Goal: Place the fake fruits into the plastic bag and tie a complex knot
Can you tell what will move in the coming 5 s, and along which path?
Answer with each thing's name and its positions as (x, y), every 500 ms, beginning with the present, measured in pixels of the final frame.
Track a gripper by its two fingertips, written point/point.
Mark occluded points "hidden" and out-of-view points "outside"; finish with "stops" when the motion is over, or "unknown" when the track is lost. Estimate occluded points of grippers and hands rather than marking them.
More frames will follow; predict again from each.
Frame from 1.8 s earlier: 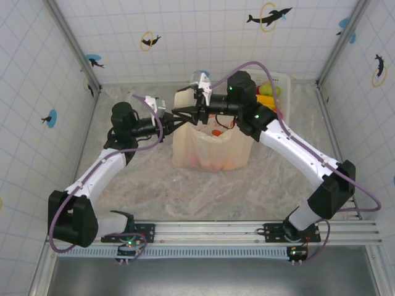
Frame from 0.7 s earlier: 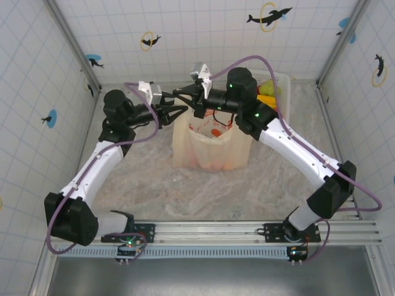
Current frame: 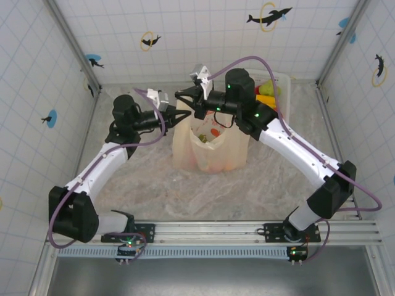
robot's left gripper: (191, 113)/(191, 113) (191, 121)/(191, 121) (191, 122)/(191, 122) (192, 123)/(192, 124) (192, 124)/(192, 124) (191, 123)/(192, 124) (169, 103)/(176, 114) (221, 108)/(226, 126) (220, 87)/(229, 107) (227, 94)/(231, 107) (225, 102)/(225, 103)
robot's right gripper: (176, 94)/(176, 94) (177, 92)/(177, 92) (177, 92)/(179, 90) (229, 86)/(247, 59) (234, 125)/(246, 102) (225, 125)/(230, 112) (227, 117)/(228, 116) (228, 116)/(228, 115) (228, 118)/(229, 116) (228, 118)/(229, 116) (230, 126)/(237, 107)

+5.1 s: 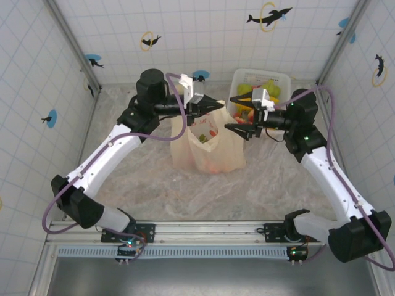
robot's left gripper: (223, 105)/(223, 106) (223, 110)/(223, 110) (221, 106)/(221, 106) (220, 102)/(220, 102) (220, 101)/(220, 101) (220, 98)/(220, 98) (217, 90)/(219, 99) (159, 85)/(171, 103) (172, 89)/(181, 104) (190, 86)/(193, 99) (199, 93)/(200, 96)
robot's right gripper: (226, 125)/(231, 101) (210, 119)/(210, 114) (213, 131)/(214, 128) (219, 140)/(220, 135) (212, 131)/(217, 111) (211, 124)/(214, 119) (219, 123)/(219, 123) (228, 123)/(228, 123) stops

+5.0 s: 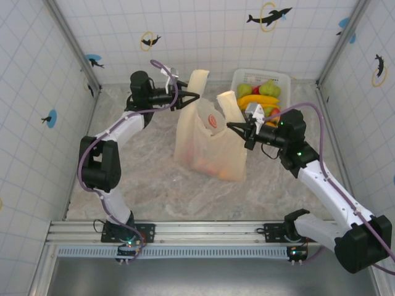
translucent beige plastic bag with fruit: (211, 133) (212, 139) (212, 145) (214, 142) (216, 139) (217, 143) stops
robot's left gripper: (199, 90)/(199, 97) (195, 102)/(195, 102) (200, 119)/(200, 119) (204, 124)/(204, 124) (204, 125)/(204, 125) (211, 133)/(211, 133) (216, 134)/(216, 134) (216, 133)/(216, 134) (216, 133)/(216, 133) (216, 131)/(216, 131) (206, 116)/(208, 132)
robot's right gripper: (227, 124)/(228, 124) (231, 125)/(231, 125) (225, 133)/(226, 133) (222, 134)/(222, 134) (231, 119)/(231, 119) (225, 123)/(225, 123) (224, 132)/(224, 130) (224, 136)/(227, 128) (222, 132)/(225, 123) (224, 125)/(224, 124) (224, 125)/(224, 124)

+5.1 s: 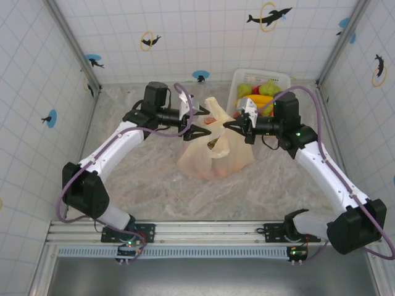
robot's left gripper: (209, 114)/(210, 133) (221, 116)/(221, 128) (221, 122)/(221, 122) (219, 121)/(219, 121) (220, 121)/(220, 121) (222, 114)/(222, 125) (224, 120)/(224, 124) (223, 124)/(223, 125) (223, 124)/(223, 124) (223, 122)/(223, 123) (222, 120)/(222, 120)
robot's right gripper: (224, 125)/(224, 124) (224, 125)/(224, 124) (224, 123)/(224, 123) (226, 125)/(233, 110) (223, 121)/(226, 115) (224, 119)/(224, 119) (224, 119)/(224, 119) (225, 119)/(225, 119) (225, 118)/(230, 107) (222, 85)/(232, 77) (213, 105)/(224, 94)

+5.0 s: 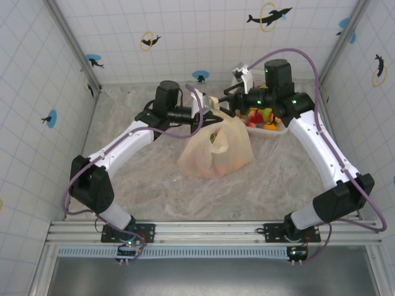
robot's left gripper: (222, 120)/(222, 120) (222, 120)/(222, 120) (222, 120)/(222, 120) (222, 119)/(222, 119) (222, 119)/(222, 119) (222, 119)/(222, 119) (222, 120)/(222, 120) (206, 113)/(208, 123) (194, 73)/(200, 86) (221, 94)/(222, 111) (220, 104)/(222, 121)
robot's right gripper: (213, 104)/(224, 93) (214, 119)/(225, 104) (215, 124)/(227, 108) (215, 129)/(227, 112) (231, 133)/(245, 109) (220, 133)/(230, 108) (224, 118)/(226, 115) stops

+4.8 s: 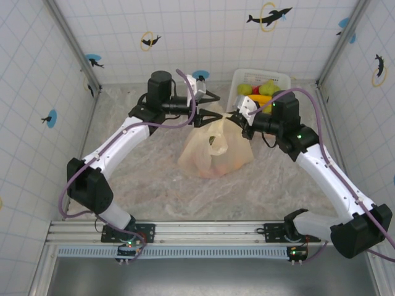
robot's left gripper: (220, 100)/(222, 117) (220, 108)/(223, 126) (220, 117)/(221, 124) (219, 122)/(219, 123) (218, 120)/(218, 120) (219, 121)/(219, 122) (218, 122)/(218, 122) (215, 117)/(217, 128) (209, 115)/(213, 127) (210, 119)/(210, 119) (210, 118)/(210, 119)
robot's right gripper: (225, 116)/(225, 116) (224, 117)/(224, 116) (224, 118)/(224, 117) (224, 120)/(226, 117) (225, 129)/(233, 105) (220, 129)/(226, 109) (220, 125)/(223, 114) (221, 122)/(221, 121) (222, 119)/(222, 119) (219, 122)/(219, 122) (218, 119)/(219, 119)

